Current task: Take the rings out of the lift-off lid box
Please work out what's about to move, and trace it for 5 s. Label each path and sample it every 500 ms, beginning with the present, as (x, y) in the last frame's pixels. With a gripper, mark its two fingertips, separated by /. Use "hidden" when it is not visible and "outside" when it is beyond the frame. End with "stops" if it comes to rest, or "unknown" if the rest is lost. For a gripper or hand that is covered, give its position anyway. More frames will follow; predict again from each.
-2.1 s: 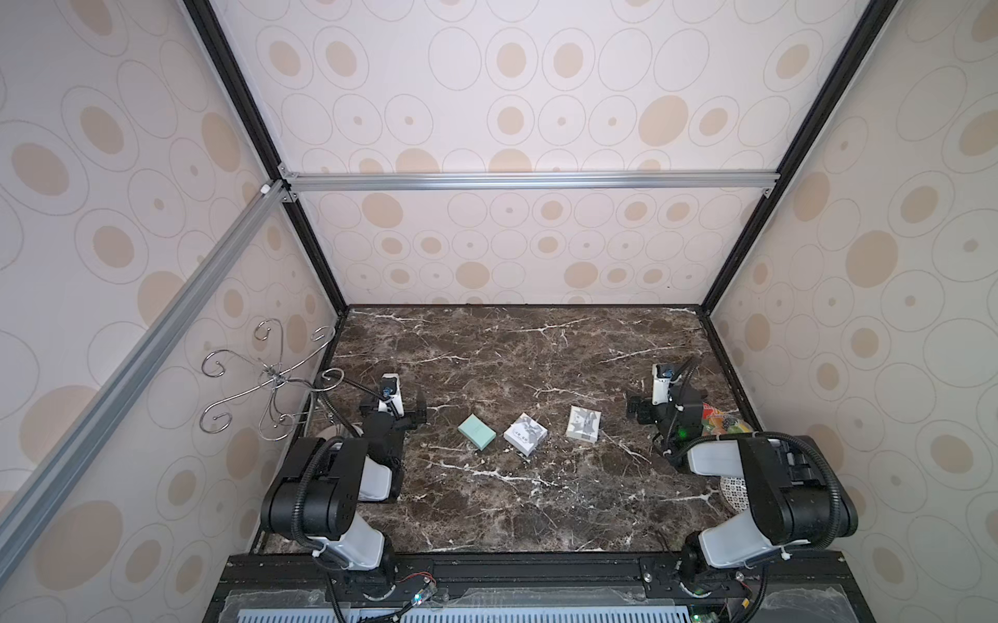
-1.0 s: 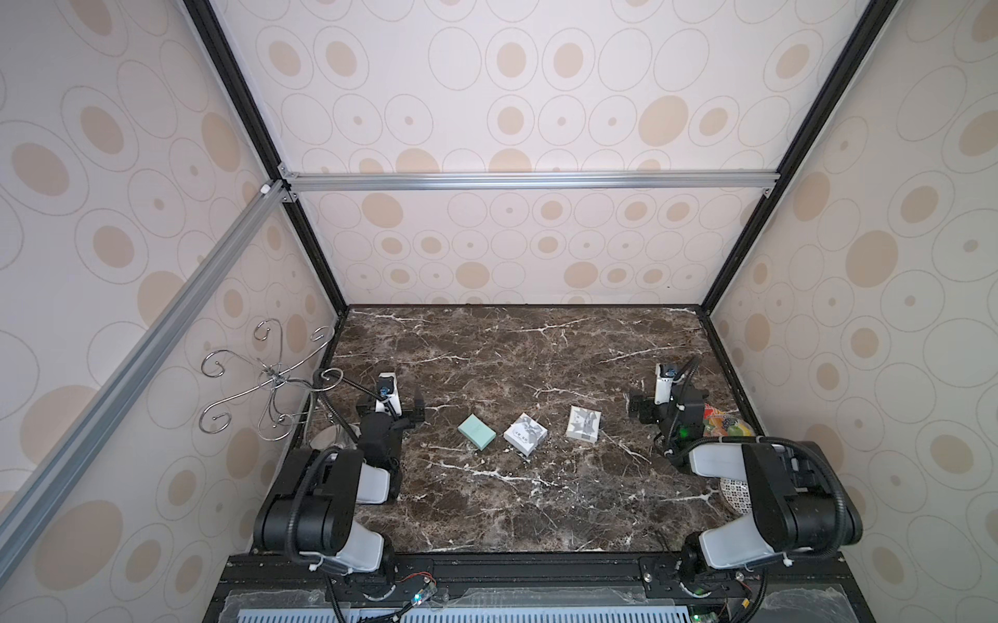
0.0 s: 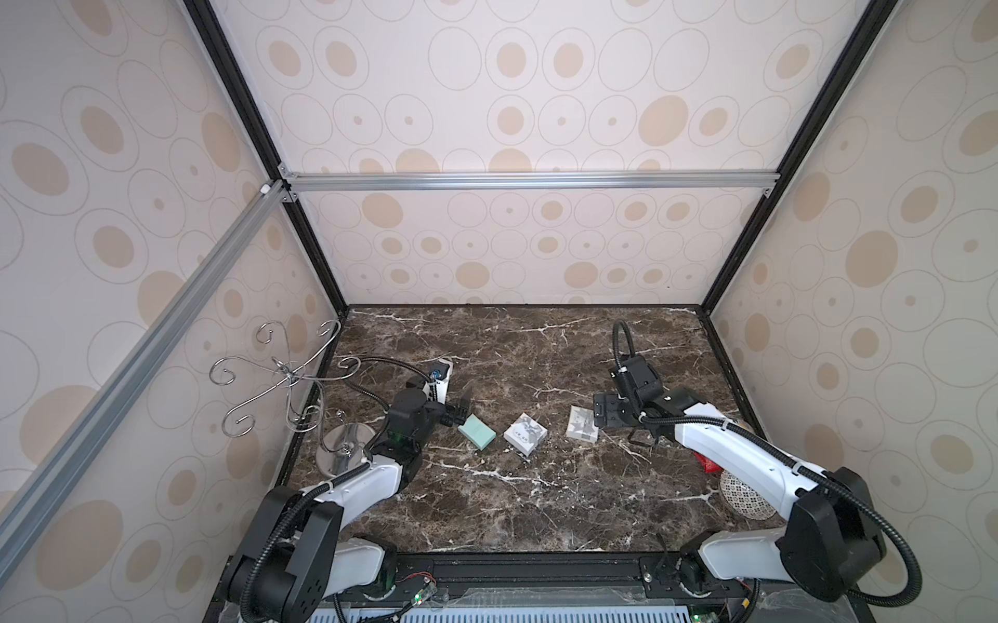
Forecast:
white box base with black insert: (583, 427) (583, 427) (583, 427) (583, 427) (583, 427) (583, 427) (583, 427) (583, 427) (585, 427) (574, 413) (567, 410)
robot's left gripper: (433, 376)/(469, 388) (434, 381)/(470, 390) (442, 390)/(476, 397) (464, 386)/(498, 399) (467, 379)/(501, 396) (468, 382)/(501, 398) (468, 381)/(502, 397) (468, 381)/(502, 398) (475, 382)/(508, 400) (511, 385)/(533, 419) (539, 406)/(553, 446)
robot's right gripper: (599, 408)/(638, 408) (597, 410)/(636, 410) (597, 410)/(636, 410) (584, 416)/(622, 416) (572, 418)/(610, 421) (571, 417)/(604, 421) (569, 420)/(600, 426) (570, 421)/(596, 426) (573, 421)/(598, 427) (571, 404)/(588, 412) (561, 401)/(572, 409)

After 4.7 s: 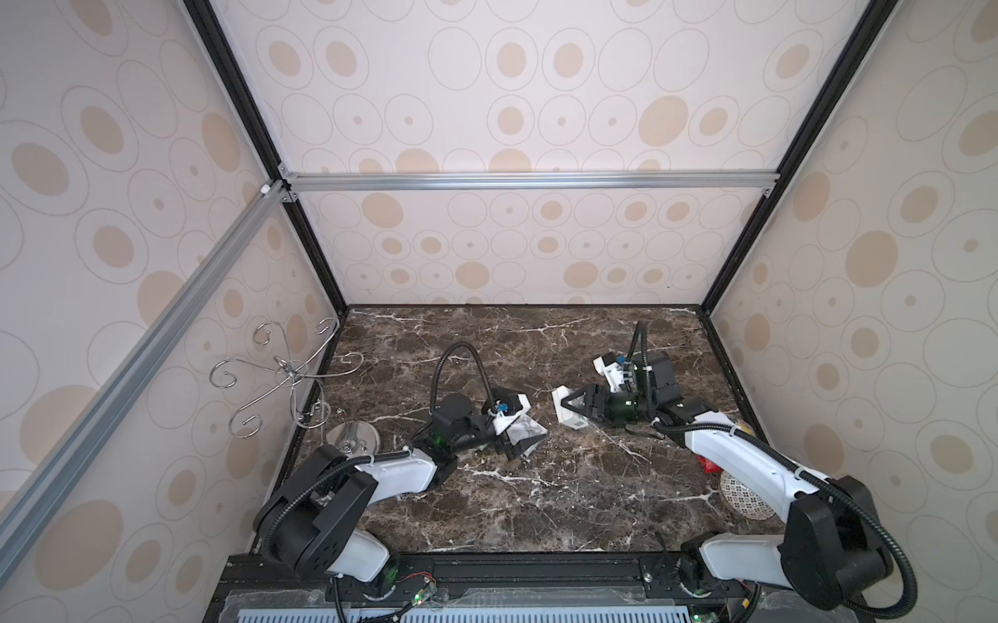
white gift box lid with bow: (574, 407) (569, 407) (566, 406) (564, 405) (563, 405) (562, 406) (561, 407) (562, 407) (573, 401) (598, 397) (609, 387)
robot's left gripper: (527, 396)/(544, 434) (542, 399)/(557, 437) stops
robot's right gripper: (564, 402)/(578, 410) (560, 402)/(570, 411) (558, 400)/(567, 409) (557, 402)/(565, 411) (557, 403)/(564, 411) (555, 404)/(561, 412) (554, 405)/(560, 414) (554, 405)/(560, 414) (562, 401)/(568, 410) (590, 382)/(604, 389) (598, 393)/(621, 398)

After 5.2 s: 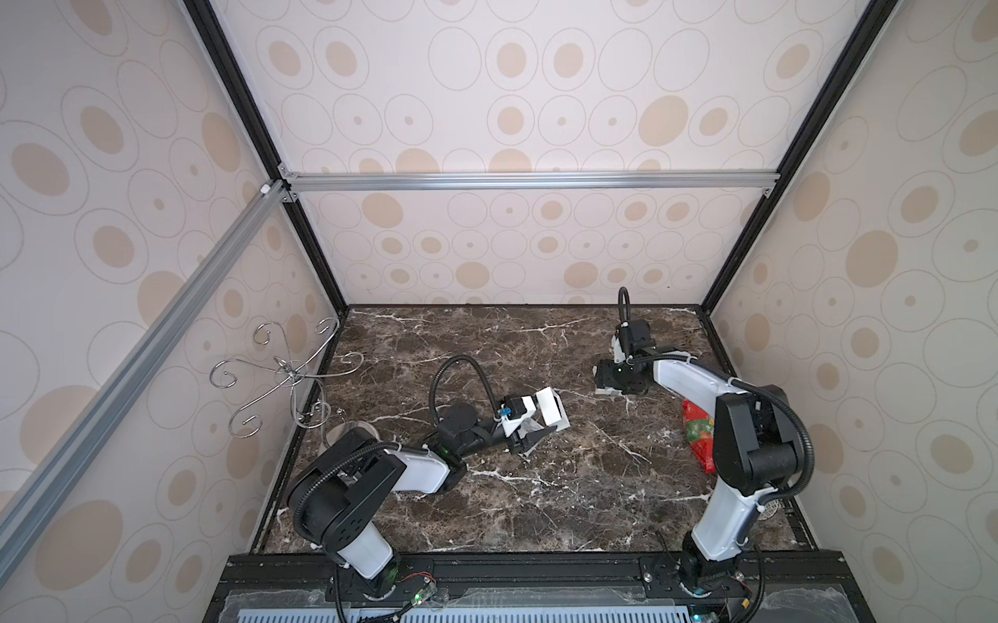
robot's right gripper: (596, 381)/(619, 383) (586, 364)/(609, 365) (588, 356)/(621, 358) (587, 402)/(602, 407) (579, 407)/(588, 416) (561, 408)/(565, 416) (556, 406)/(556, 410) (556, 406)/(556, 406) (557, 406)/(557, 406) (565, 405)/(565, 405) (575, 404)/(575, 404)

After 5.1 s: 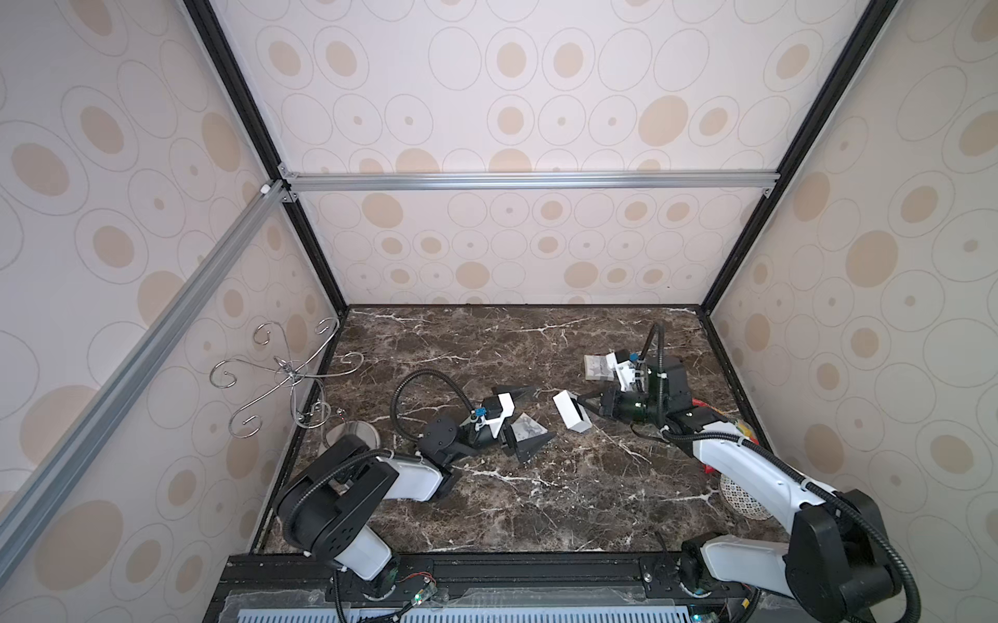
white box base with black insert: (572, 411) (559, 391) (546, 371) (541, 363) stops
robot's left gripper: (536, 390)/(553, 431) (532, 383)/(554, 420) (525, 389)/(548, 423) (525, 389)/(548, 422) (527, 390)/(549, 423) (526, 360)/(554, 388) (503, 362)/(531, 377) (519, 347)/(534, 357) (519, 354)/(533, 364) stops
robot's right gripper: (579, 400)/(579, 400) (577, 369)/(577, 369) (543, 349)/(543, 349) (531, 354)/(531, 354) (530, 359)/(532, 346) (546, 346)/(556, 319) (549, 371)/(571, 362) (550, 366)/(562, 367) (548, 362)/(558, 364) (545, 358)/(553, 360) (544, 354)/(548, 354)

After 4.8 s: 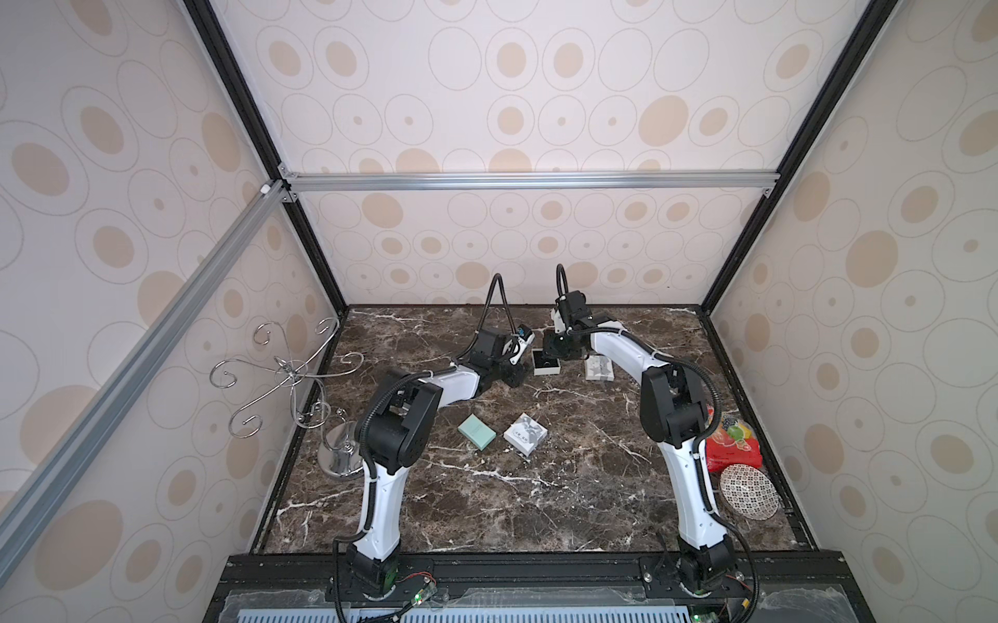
robot's right gripper: (543, 352)/(548, 353) (543, 359)/(547, 359) (541, 362)/(546, 359) (543, 361)/(547, 359) (545, 365)/(547, 364) (547, 366)/(547, 366) (548, 374)/(548, 374) stops

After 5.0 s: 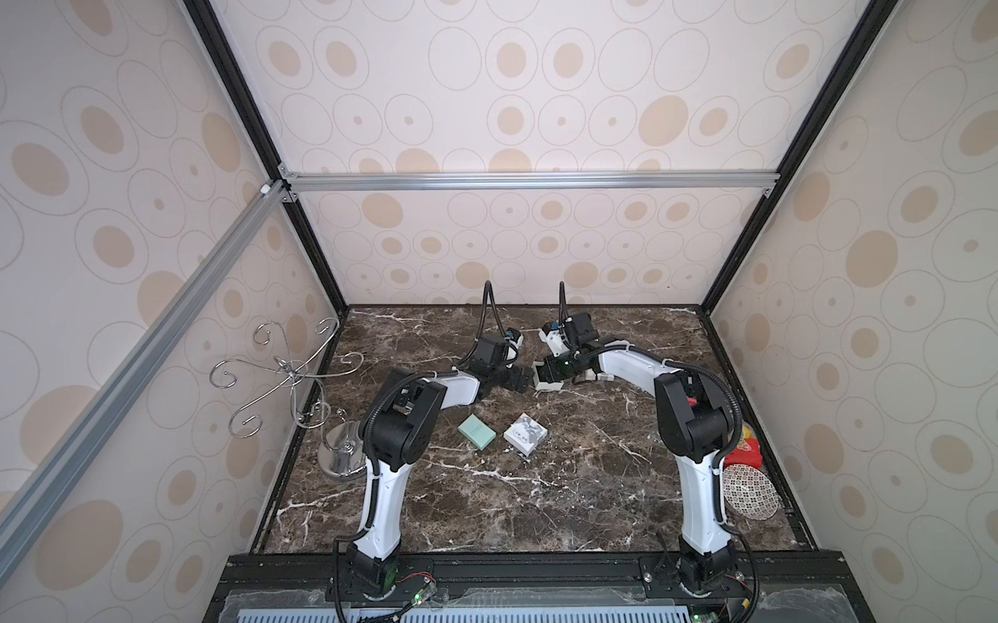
robot's right gripper: (541, 374)/(541, 374) (541, 374)/(541, 374) (541, 374)/(541, 374) (541, 376)/(541, 376) (539, 377)/(539, 377) (537, 375)/(537, 375) (541, 376)/(541, 376) (540, 374)/(540, 374) (540, 369)/(540, 369) (541, 366)/(541, 366) (559, 383)/(559, 383)

